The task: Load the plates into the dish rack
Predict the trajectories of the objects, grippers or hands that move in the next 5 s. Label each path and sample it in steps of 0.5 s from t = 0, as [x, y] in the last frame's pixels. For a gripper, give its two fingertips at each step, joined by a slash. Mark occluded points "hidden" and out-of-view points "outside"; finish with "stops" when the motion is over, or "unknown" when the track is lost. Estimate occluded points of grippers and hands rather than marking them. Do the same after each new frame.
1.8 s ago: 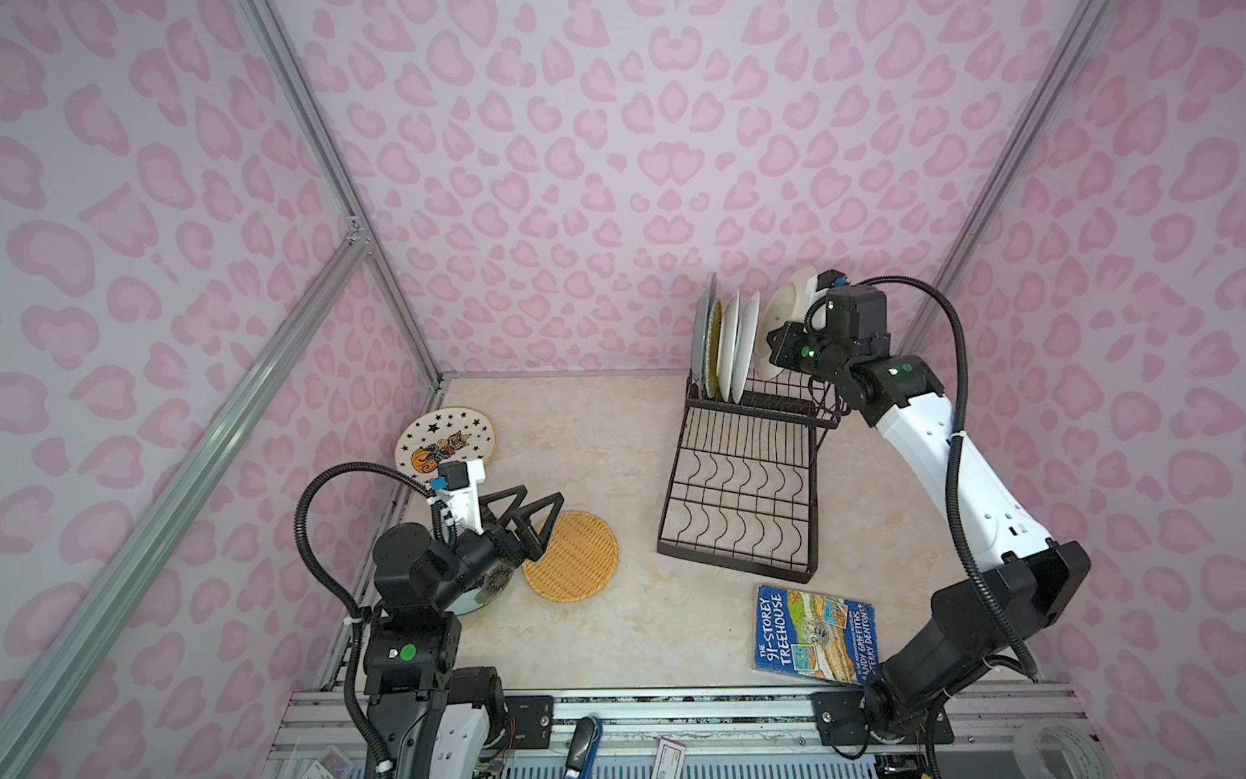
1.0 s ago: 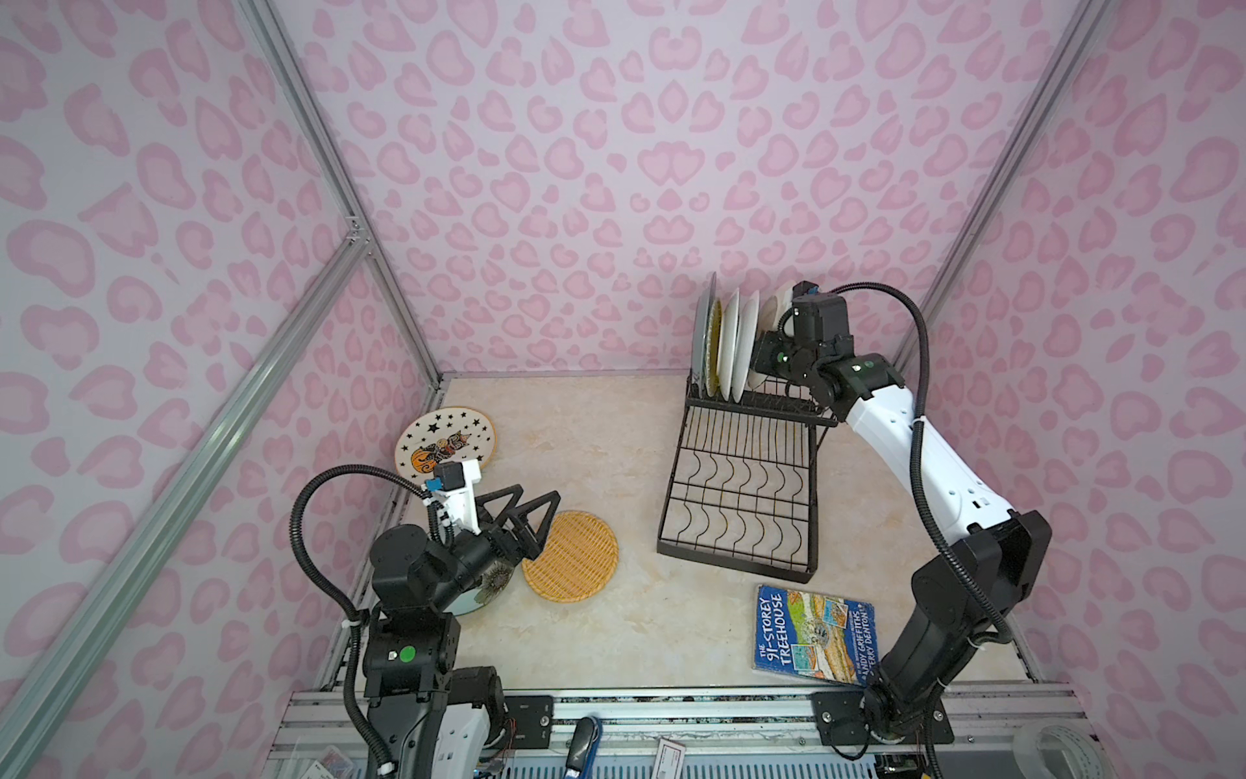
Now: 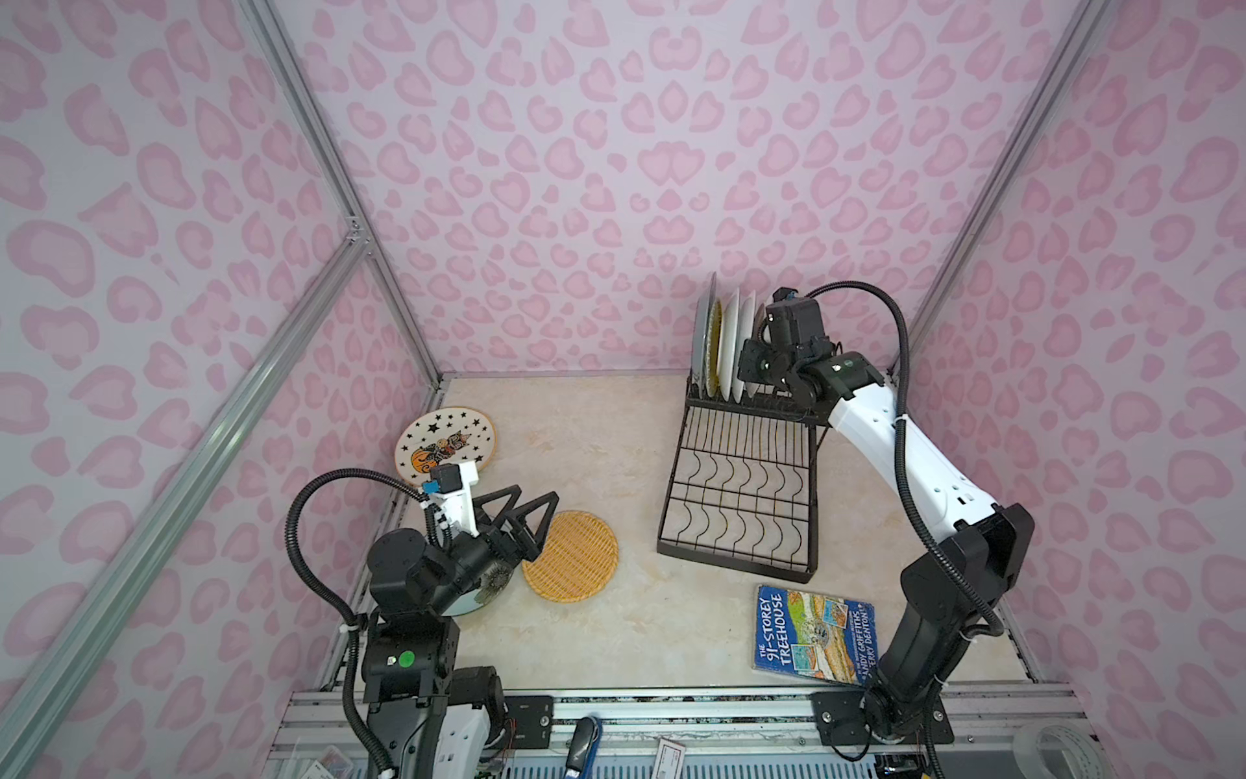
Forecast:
robot's left gripper: [520, 488]/[555, 495] [519, 488]/[555, 495] [518, 488]/[554, 494] [518, 488]/[554, 495] [517, 489]/[553, 495] [517, 489]/[552, 493] [515, 488]/[550, 489] [507, 491]/[544, 485] [482, 521]/[514, 488] [429, 510]/[441, 464] [426, 506]/[434, 468]
robot's right gripper: [749, 354]/[755, 355] [746, 348]/[757, 350] [747, 340]/[763, 343] [751, 337]/[770, 339] [751, 327]/[776, 331] [765, 312]/[799, 315] [759, 348]/[808, 344] [721, 460]/[760, 437] [677, 536]/[705, 498] [669, 551]/[695, 510] [666, 550]/[692, 512]

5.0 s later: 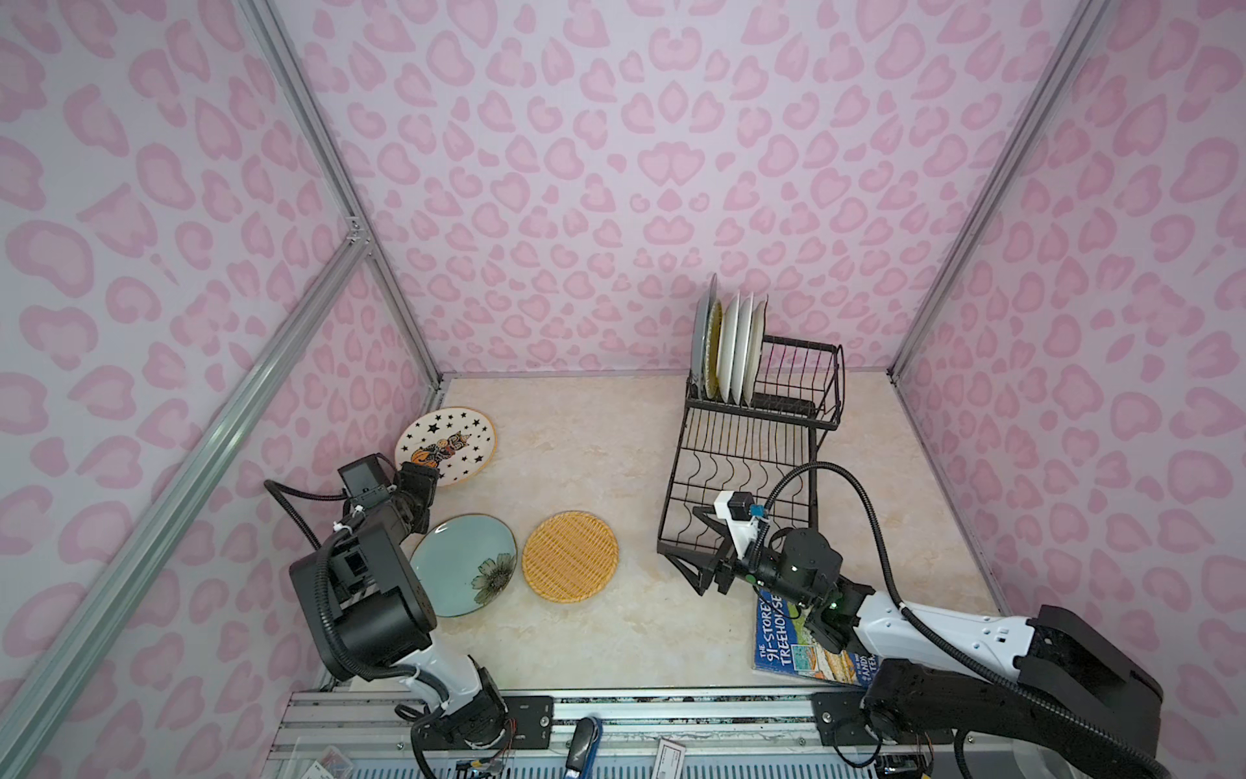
star-patterned white plate: [446, 446] [446, 446] [448, 442] [453, 431] [473, 416] [510, 425] [535, 449] [557, 458] [565, 459] [568, 463] [578, 456]
robot's left gripper: [426, 507]/[435, 469] [433, 498]/[436, 468] [438, 483]/[439, 462] [445, 462]/[445, 459] [459, 446]/[460, 442] [485, 454]/[487, 450] [506, 481]/[508, 477] [525, 489]/[527, 485] [536, 490]/[538, 486] [535, 494]/[536, 490] [520, 479]/[544, 438]
robot's right gripper: [666, 550]/[692, 512] [664, 549]/[691, 511] [666, 545]/[693, 509] [666, 545]/[693, 509] [667, 543]/[695, 507] [664, 539]/[696, 497] [634, 527]/[659, 476] [594, 506]/[605, 464] [584, 489]/[591, 461] [584, 488]/[584, 486] [594, 487]/[595, 481]

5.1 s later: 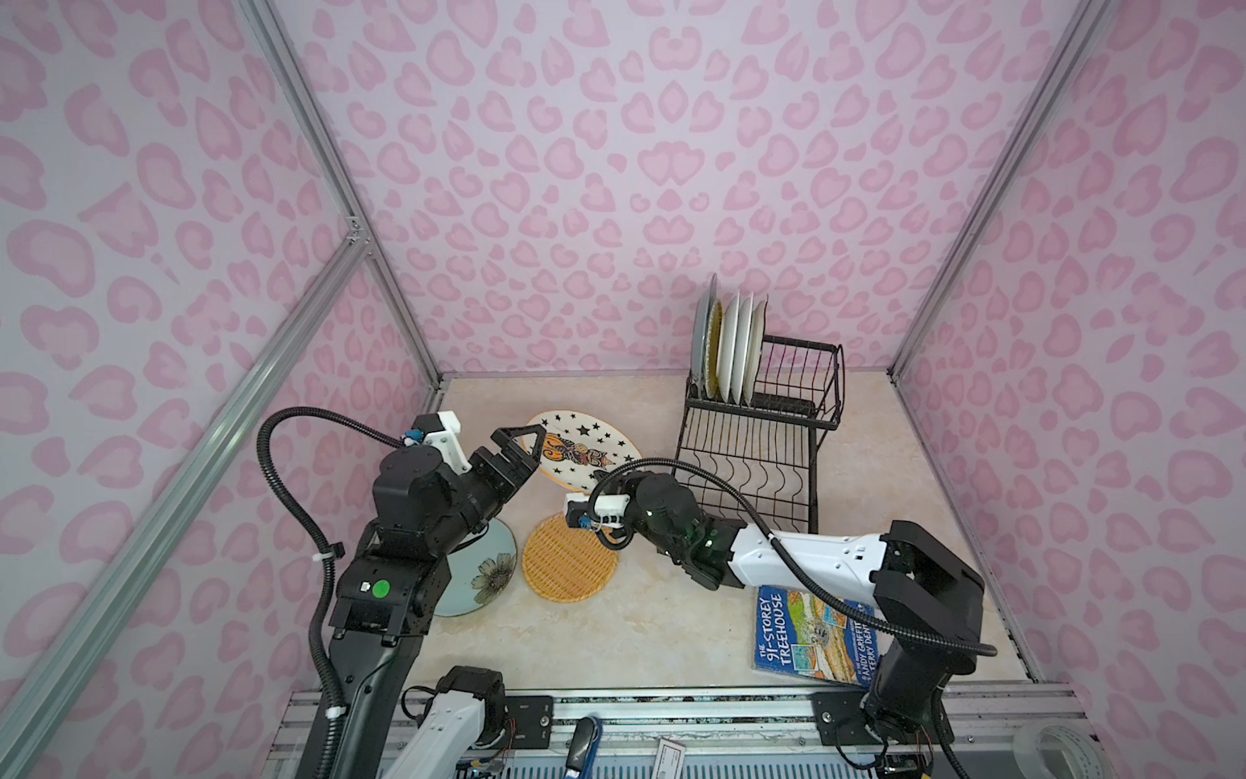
star-patterned white plate: [582, 452] [617, 373] [740, 293] [843, 283] [815, 315] [793, 334] [784, 342] [780, 346] stops
robot's left gripper: [515, 463]/[543, 429] [507, 470]/[548, 466] [530, 449]/[570, 453] [533, 452]/[575, 459] [533, 456]/[573, 461] [529, 456]/[569, 459] stops
robot's right gripper: [596, 479]/[597, 473] [613, 427]/[618, 420] [731, 326]/[738, 322] [857, 288]/[864, 289] [799, 319]/[805, 321] [780, 339]/[786, 341] [770, 345]/[776, 347] [767, 347]/[773, 349] [767, 350]/[773, 351] [764, 351]/[772, 352] [759, 343]/[773, 345]

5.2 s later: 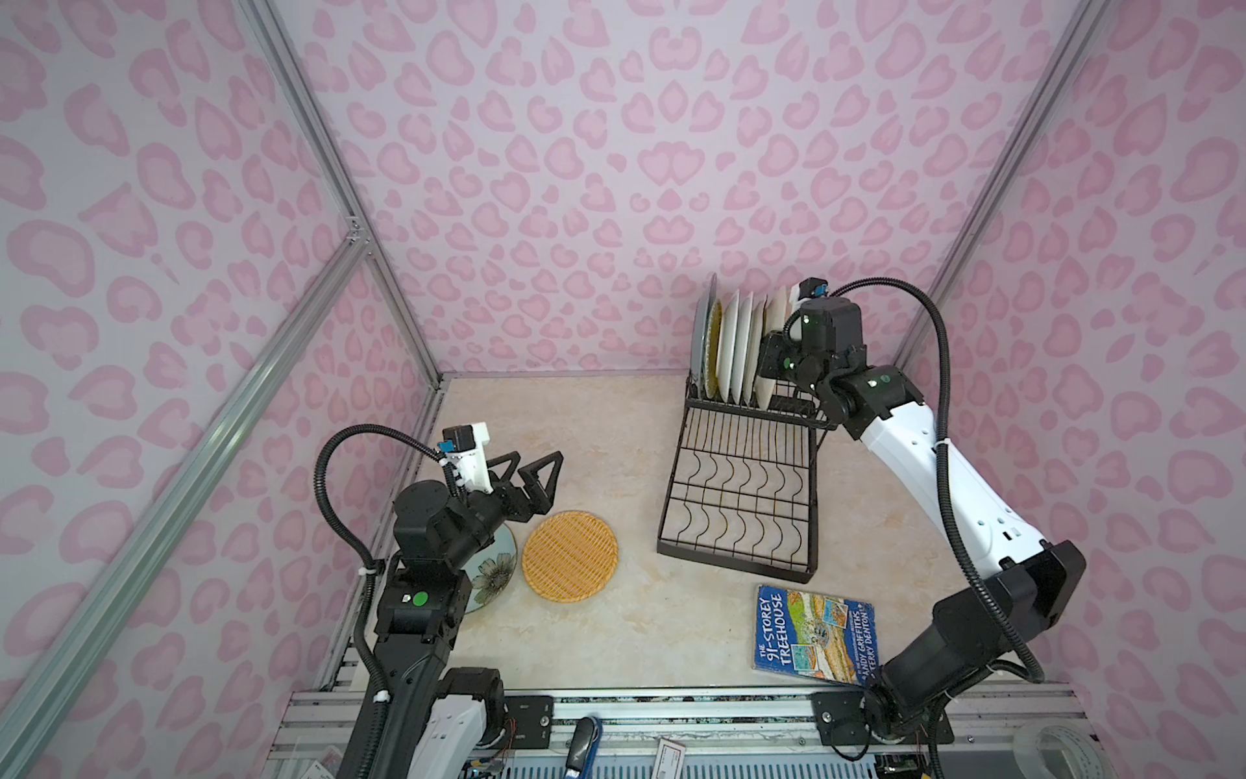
robot's left gripper: [520, 454]/[561, 456] [520, 454]/[560, 455] [518, 454]/[559, 455] [517, 454]/[558, 455] [517, 454]/[558, 455] [516, 457]/[558, 457] [523, 500]/[561, 489] [522, 596]/[552, 558] [529, 620]/[554, 583] [540, 605]/[553, 579] [545, 594]/[552, 571]
robot's right gripper: [759, 343]/[773, 345] [763, 337]/[781, 340] [765, 333]/[783, 336] [769, 329]/[788, 332] [779, 335]/[799, 338] [764, 424]/[784, 422] [723, 487]/[740, 479] [679, 539]/[698, 520] [672, 546]/[695, 520] [663, 552]/[686, 523] [663, 552]/[685, 523]

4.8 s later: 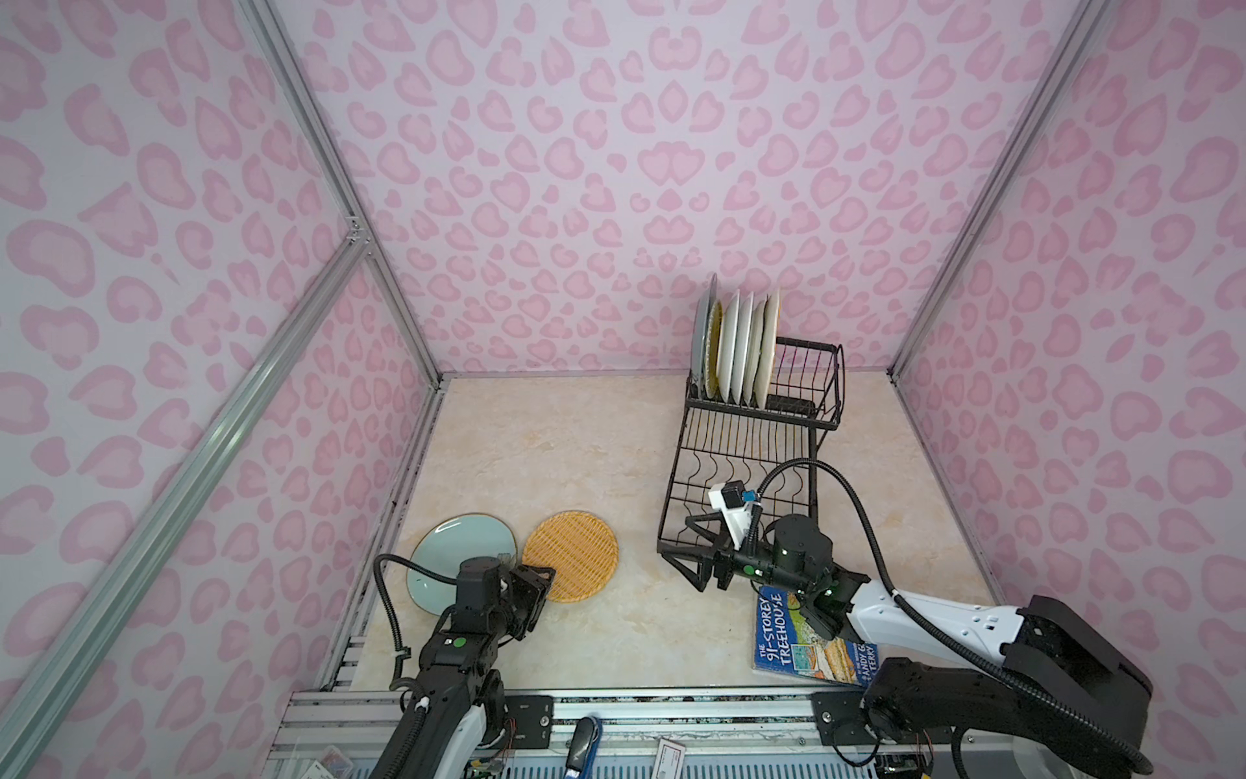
orange woven-pattern plate: [570, 555] [570, 553] [567, 538] [559, 514] [568, 502] [590, 495] [595, 496] [600, 494] [611, 483] [707, 423] [803, 363]
robot's left gripper: [543, 597]/[553, 573] [544, 588]/[547, 574] [541, 560]/[542, 557] [528, 534]/[530, 530] [537, 516]/[540, 512] [560, 502]/[564, 498] [561, 504]/[565, 501] [560, 506]/[571, 494] [538, 494]/[578, 466] [557, 455]/[605, 479] [593, 478]/[634, 517]
robot's right gripper: [663, 551]/[685, 522] [663, 552]/[685, 523] [665, 553]/[686, 523] [667, 560]/[695, 516] [621, 583]/[642, 521] [596, 565]/[610, 517] [597, 533]/[605, 512] [600, 525]/[601, 521] [616, 512]/[618, 508] [667, 468]/[670, 465] [793, 392]/[797, 391]

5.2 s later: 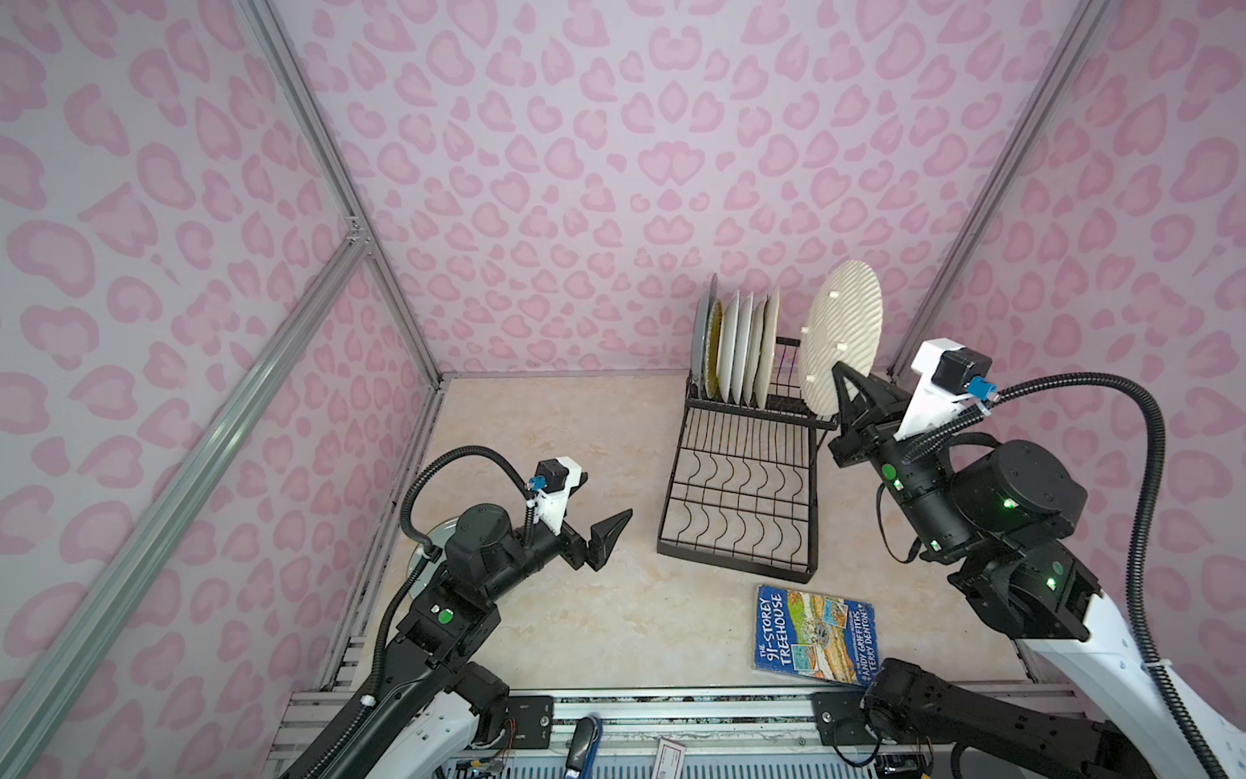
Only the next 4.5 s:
orange woven-pattern plate: [841, 339] [848, 323] [811, 338] [796, 349] [792, 357] [792, 362] [791, 362] [785, 358] stops
robot's right gripper: [837, 364]/[841, 363] [845, 323]/[848, 324] [805, 340]/[808, 341] [793, 350]/[795, 351] [790, 359]/[793, 359] [789, 362]/[792, 363] [785, 362]/[793, 363] [778, 360]/[790, 362] [780, 354]/[796, 356] [792, 362]/[815, 365]

